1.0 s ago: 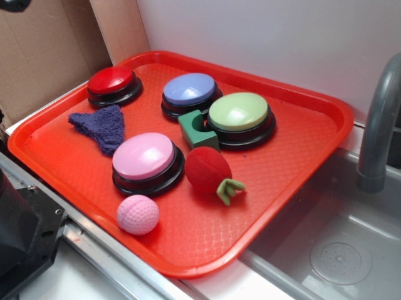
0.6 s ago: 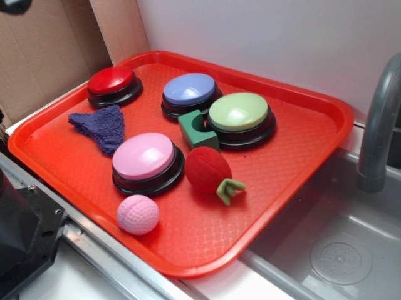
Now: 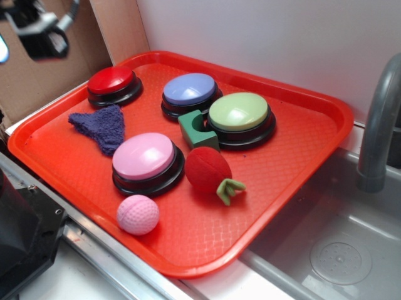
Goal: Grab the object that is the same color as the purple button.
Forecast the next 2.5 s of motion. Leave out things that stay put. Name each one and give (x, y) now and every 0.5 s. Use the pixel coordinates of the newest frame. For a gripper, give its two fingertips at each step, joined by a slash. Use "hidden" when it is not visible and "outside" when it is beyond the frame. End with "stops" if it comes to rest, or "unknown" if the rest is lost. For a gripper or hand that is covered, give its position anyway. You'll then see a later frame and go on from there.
robot's right gripper: (3, 61)/(52, 57) (47, 113)/(98, 103) (81, 137)/(126, 122) (84, 147)/(125, 132) (93, 145)/(116, 137) (90, 131)/(103, 128)

